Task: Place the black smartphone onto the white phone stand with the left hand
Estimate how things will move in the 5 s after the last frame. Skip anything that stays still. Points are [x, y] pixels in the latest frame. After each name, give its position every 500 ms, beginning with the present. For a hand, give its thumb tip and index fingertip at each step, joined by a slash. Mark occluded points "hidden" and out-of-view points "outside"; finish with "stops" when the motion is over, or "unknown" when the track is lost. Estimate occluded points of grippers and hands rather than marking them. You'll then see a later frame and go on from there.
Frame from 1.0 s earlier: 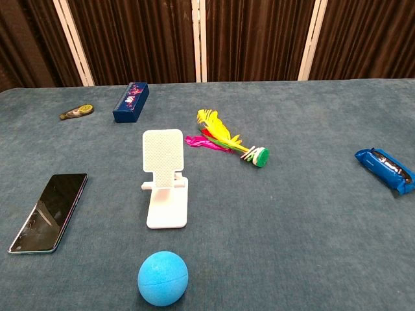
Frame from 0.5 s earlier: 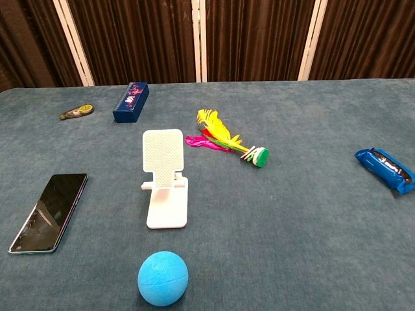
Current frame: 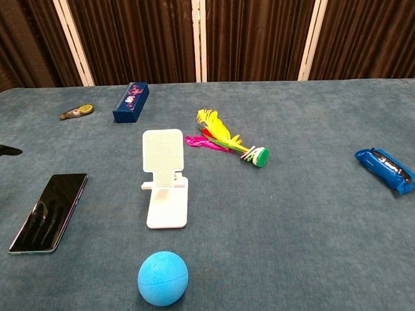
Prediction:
black smartphone: [51, 213] [51, 213] [52, 213] [70, 213] [70, 213] [70, 213] [70, 213] [70, 213] [67, 208] [77, 125] [126, 92]
left robot hand: [0, 227]/[22, 152] [3, 229]/[34, 154] [22, 231]/[54, 157] [65, 226]/[98, 153] [51, 210]/[96, 137] [43, 220]/[113, 168] [37, 222]/[102, 190] [45, 229]/[107, 201] [53, 228]/[97, 199] [65, 148]/[103, 120] [109, 110]/[155, 90]

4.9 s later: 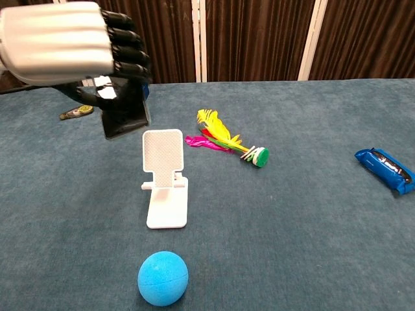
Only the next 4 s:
black smartphone: [120, 85] [149, 119] [154, 126] [158, 123] [161, 126] [166, 132] [167, 136] stops
left robot hand: [104, 104]/[148, 81] [128, 135]/[182, 128] [134, 142]/[187, 136] [138, 138]/[192, 133] [142, 139]/[195, 136] [144, 145]/[200, 144] [139, 143]/[210, 142] [126, 117]/[210, 103] [101, 74]/[170, 5]

